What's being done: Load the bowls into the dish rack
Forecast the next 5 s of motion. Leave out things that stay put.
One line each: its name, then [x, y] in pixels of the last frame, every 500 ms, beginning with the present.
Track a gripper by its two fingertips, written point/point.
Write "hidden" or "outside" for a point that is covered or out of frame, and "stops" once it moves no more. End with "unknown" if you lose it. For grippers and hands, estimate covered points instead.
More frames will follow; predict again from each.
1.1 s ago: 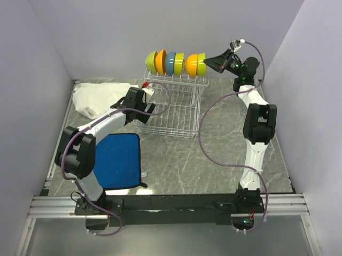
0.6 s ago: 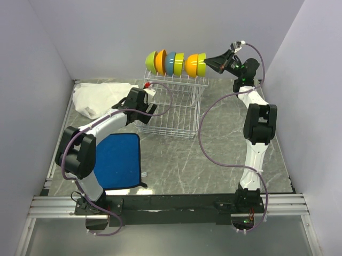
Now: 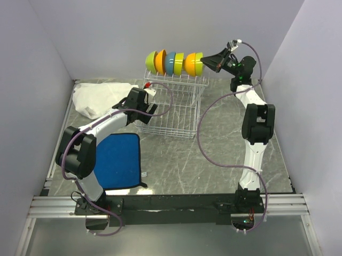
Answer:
robot's right gripper: [200, 60]/[200, 60] [200, 61]/[200, 61] [201, 62]/[201, 62] [199, 61]/[199, 61] [199, 61]/[199, 61] [202, 61]/[202, 61] [205, 61]/[205, 61] [207, 61]/[207, 61] [205, 62]/[205, 62] [204, 63]/[204, 63] [207, 64]/[207, 67]

